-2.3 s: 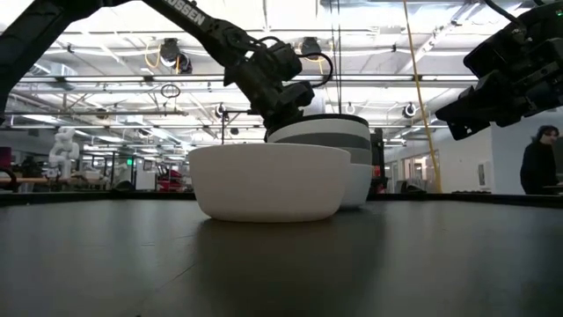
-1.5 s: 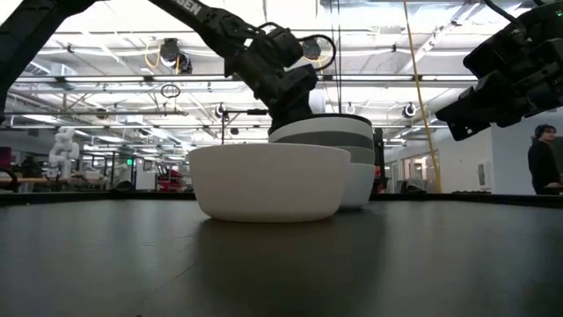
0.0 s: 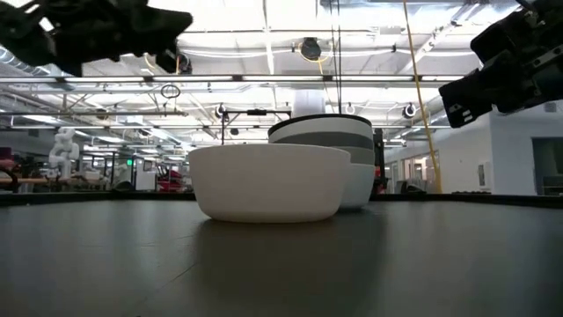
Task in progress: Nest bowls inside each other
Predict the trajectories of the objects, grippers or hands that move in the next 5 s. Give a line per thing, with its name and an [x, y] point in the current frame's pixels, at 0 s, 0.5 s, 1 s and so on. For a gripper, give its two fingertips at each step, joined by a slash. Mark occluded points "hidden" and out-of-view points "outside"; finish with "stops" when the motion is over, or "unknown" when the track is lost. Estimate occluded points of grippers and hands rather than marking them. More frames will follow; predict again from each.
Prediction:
white bowl: [269, 182] [269, 182] [269, 182] [269, 182] [269, 182] [269, 182] [269, 182] [269, 182] [269, 182] [268, 182] [276, 173]
left gripper: [193, 18]/[176, 43] [175, 40]/[160, 63] [157, 62]/[144, 83] [146, 70]/[137, 89] [143, 72]/[137, 90] [141, 79]/[137, 92] stops
right gripper: [438, 89]/[442, 100] [437, 83]/[441, 97] [437, 77]/[440, 94] [428, 55]/[426, 77] [372, 43]/[380, 46] [325, 67]/[341, 52] [342, 83]/[324, 89] [352, 113]/[309, 128] [338, 141]/[305, 145] [323, 154]/[309, 150] [315, 153]/[309, 145]

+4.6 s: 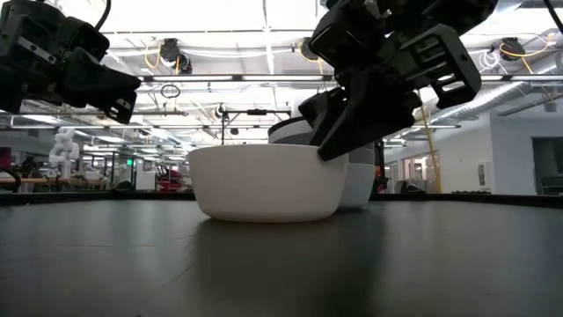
white bowl: [268, 182] [278, 171] [300, 119] [329, 41] [334, 51] [327, 79] [318, 103] [322, 116] [325, 122] stops
left gripper: [141, 81]/[137, 93] [141, 80]/[137, 93] [142, 80]/[137, 93] [142, 80]/[137, 93] [142, 80]/[137, 93] [142, 83]/[137, 95] [141, 89]/[136, 99] stops
right gripper: [320, 157]/[310, 151] [314, 152]/[308, 143] [326, 100]/[322, 93] [351, 17]/[345, 16] [347, 28]/[346, 27] [333, 60]/[337, 57] [322, 88]/[326, 85] [324, 103]/[328, 99] [326, 110]/[330, 106] [327, 110]/[340, 109] [356, 85]/[371, 80]

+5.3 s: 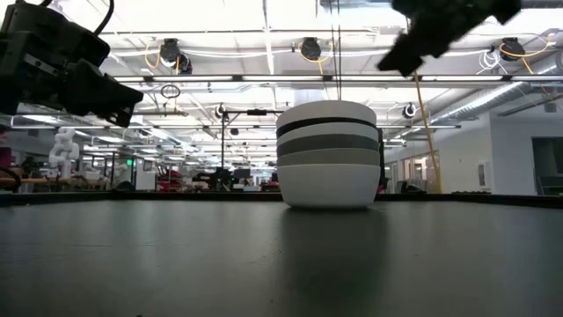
left gripper: [143, 94]/[135, 104] [143, 91]/[135, 102] [150, 95]/[135, 106] [151, 90]/[136, 101] [153, 85]/[137, 97] [154, 80]/[137, 93] [148, 76]/[129, 90] [141, 72]/[122, 87] [128, 62]/[118, 74] [126, 60]/[115, 73] [125, 56]/[113, 70]
right gripper: [377, 67]/[393, 58] [432, 85]/[449, 88] [431, 94]/[450, 102] [426, 89]/[445, 98] [422, 83]/[440, 94] [419, 79]/[438, 91] [426, 80]/[449, 92] [433, 81]/[459, 92] [445, 68]/[461, 81] [446, 71]/[465, 83] [442, 69]/[468, 82]

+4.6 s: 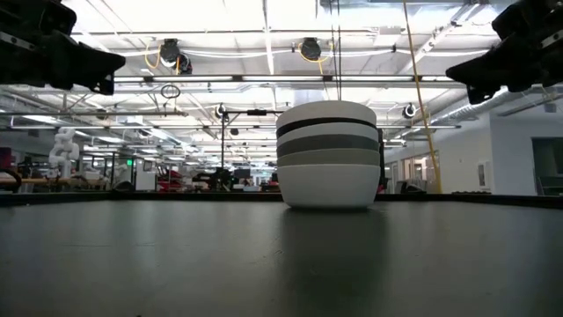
left gripper: [127, 60]/[114, 73] [124, 55]/[113, 70] [127, 69]/[112, 80] [126, 76]/[112, 85] [124, 83]/[113, 90] [124, 85]/[114, 92] [125, 85]/[114, 93] [121, 81]/[114, 90] [117, 77]/[114, 86] [125, 83]/[113, 92] [130, 86]/[113, 95]
right gripper: [445, 72]/[466, 85] [442, 69]/[468, 82] [432, 85]/[464, 97] [430, 85]/[462, 98] [428, 85]/[459, 99] stops

